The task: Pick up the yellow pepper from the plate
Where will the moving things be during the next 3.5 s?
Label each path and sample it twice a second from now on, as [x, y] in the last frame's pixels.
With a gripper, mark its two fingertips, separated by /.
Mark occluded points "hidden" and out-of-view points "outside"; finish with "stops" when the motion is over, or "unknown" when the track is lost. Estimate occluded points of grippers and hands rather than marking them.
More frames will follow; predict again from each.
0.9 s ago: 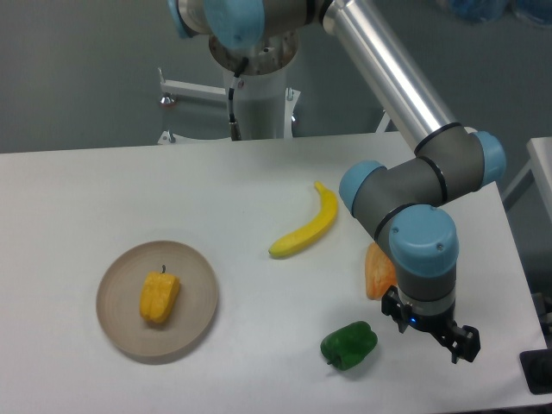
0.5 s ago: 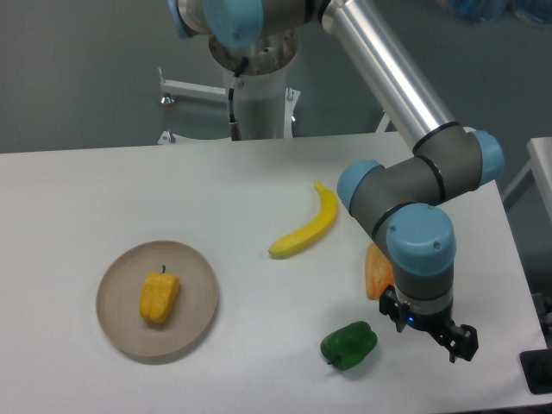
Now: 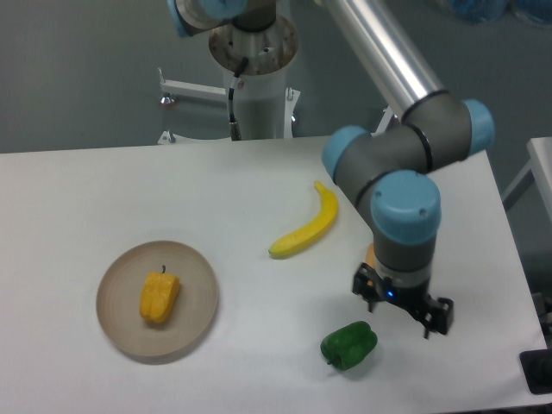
yellow pepper: [160, 297] [160, 297] [160, 297] [160, 297] [160, 297] [160, 298] [160, 300] [219, 285]
gripper: [429, 334]/[378, 310] [338, 289]/[286, 274] [230, 294]/[179, 283] [190, 292]/[144, 278] [185, 296]/[141, 281] [183, 299]/[144, 285] [170, 296]/[157, 291] [219, 282]/[207, 277]

